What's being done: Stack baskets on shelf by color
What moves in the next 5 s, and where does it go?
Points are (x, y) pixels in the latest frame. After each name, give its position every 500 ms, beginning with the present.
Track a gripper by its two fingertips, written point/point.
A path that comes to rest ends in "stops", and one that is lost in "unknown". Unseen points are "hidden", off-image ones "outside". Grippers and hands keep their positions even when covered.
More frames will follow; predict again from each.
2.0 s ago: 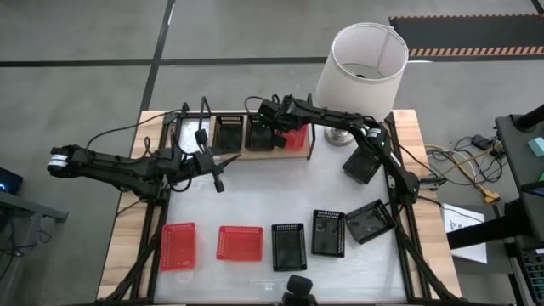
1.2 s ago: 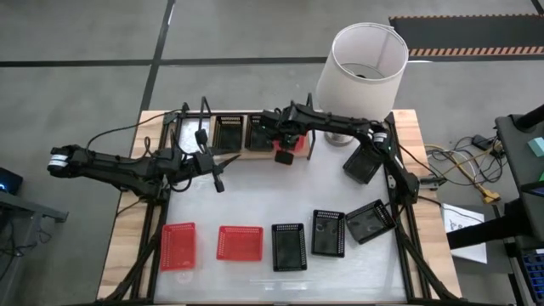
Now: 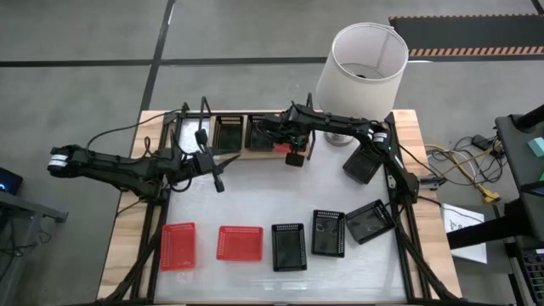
red plastic basket: (240, 243) (240, 243) (240, 243) (240, 243) (240, 243) (240, 243) (240, 243) (240, 243) (240, 242) (241, 234) (241, 229)
robot's right gripper: (299, 146)/(299, 146) (301, 143)/(301, 143) (303, 143)/(303, 143) (293, 151)/(293, 151) (284, 181)/(284, 181) (272, 210)/(272, 210) (265, 235)/(260, 229) (262, 247)/(255, 239) (262, 247)/(255, 240) (259, 244)/(257, 242) (258, 240)/(257, 240)

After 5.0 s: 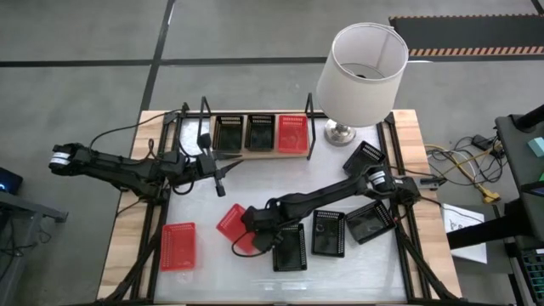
red plastic basket: (241, 229) (250, 202) (261, 166) (277, 138) (288, 129) (293, 129) stops
robot's right gripper: (258, 240)/(257, 240) (262, 212)/(262, 212) (272, 178)/(272, 178) (282, 144)/(282, 144) (292, 137)/(292, 137) (291, 138)/(291, 138) (292, 140)/(292, 140) (292, 142)/(292, 140) (291, 143)/(291, 138) (284, 153)/(284, 153) (284, 192)/(284, 192)

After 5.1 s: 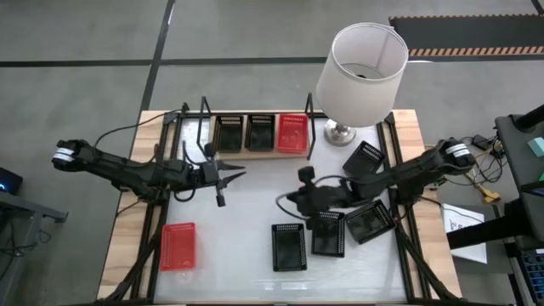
black plastic basket: (289, 247) (289, 247) (289, 247) (289, 247) (279, 232) (276, 226) (276, 226) (276, 226) (276, 226) (276, 222) (278, 218)
robot's left gripper: (246, 168)/(246, 171) (259, 186)/(260, 189) (278, 224)/(278, 227) (284, 229)/(284, 231) (272, 214)/(272, 216) (274, 219)/(275, 222) (284, 242)/(285, 244) (284, 241)/(285, 252) (282, 240)/(282, 248) (278, 238)/(279, 245) (277, 238)/(277, 239)
robot's right gripper: (286, 196)/(286, 196) (299, 192)/(299, 192) (306, 189)/(306, 189) stops

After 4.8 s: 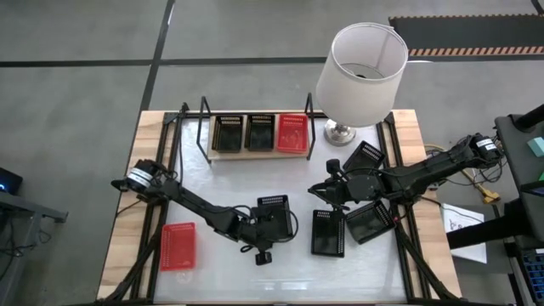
black plastic basket: (275, 218) (279, 208) (266, 161) (263, 134) (261, 128) (261, 130) stops
robot's left gripper: (277, 237)/(277, 241) (275, 229)/(275, 229) (263, 181)/(263, 181) (259, 147)/(259, 147) (259, 142)/(259, 142) (261, 143)/(261, 143) (261, 143)/(261, 143) (261, 142)/(261, 144) (263, 145)/(263, 147) (270, 166)/(270, 169) (272, 202)/(271, 205)
robot's right gripper: (308, 191)/(307, 191) (308, 191)/(308, 191) (308, 191)/(308, 191) (308, 191)/(308, 191) (308, 190)/(308, 190) (308, 190)/(308, 190) (308, 191)/(308, 191) (308, 191)/(308, 191) (308, 191)/(308, 191) (308, 191)/(308, 191) (314, 206)/(314, 206)

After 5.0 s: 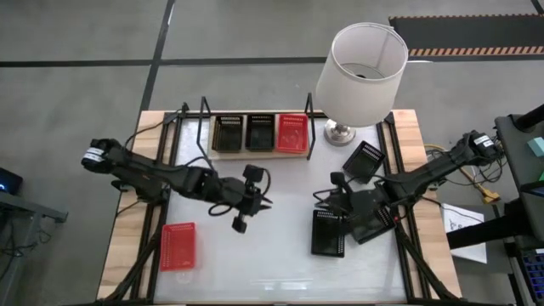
black plastic basket: (328, 233) (328, 233) (328, 233) (328, 233) (328, 233) (314, 227) (300, 221) (283, 183) (265, 138) (261, 127) (262, 126)
robot's left gripper: (272, 202)/(271, 205) (275, 208)/(274, 211) (273, 197)/(273, 200) (260, 190)/(260, 193) (247, 190)/(247, 193) (244, 188)/(244, 191) (228, 170)/(229, 173) (225, 169)/(226, 172) (220, 165)/(221, 169) stops
robot's right gripper: (314, 206)/(314, 206) (324, 227)/(324, 227) (329, 227)/(329, 227) (333, 247)/(333, 245) (330, 265)/(329, 254) (328, 257)/(328, 255) (308, 250)/(308, 250) (276, 197)/(276, 197) (261, 153)/(261, 153) (259, 145)/(259, 145) (261, 143)/(261, 143)

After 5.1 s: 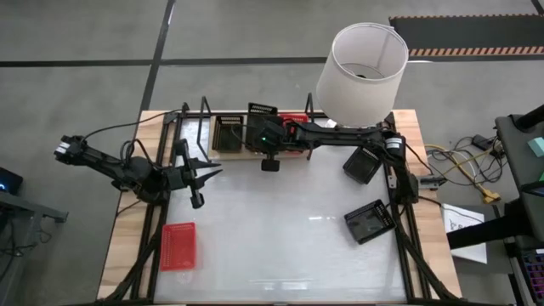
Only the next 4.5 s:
robot's left gripper: (221, 166)/(222, 169) (221, 166)/(222, 169) (223, 167)/(224, 170) (226, 168)/(227, 172) (233, 171)/(234, 174) (248, 183)/(248, 186) (240, 220)/(240, 222) (193, 252)/(194, 256) (177, 259)/(177, 273) (181, 263)/(181, 275)
robot's right gripper: (260, 143)/(260, 143) (259, 145)/(260, 140) (266, 159)/(266, 156) (277, 186)/(277, 186) (286, 197)/(286, 197) (298, 193)/(298, 193) (304, 193)/(304, 193) stops

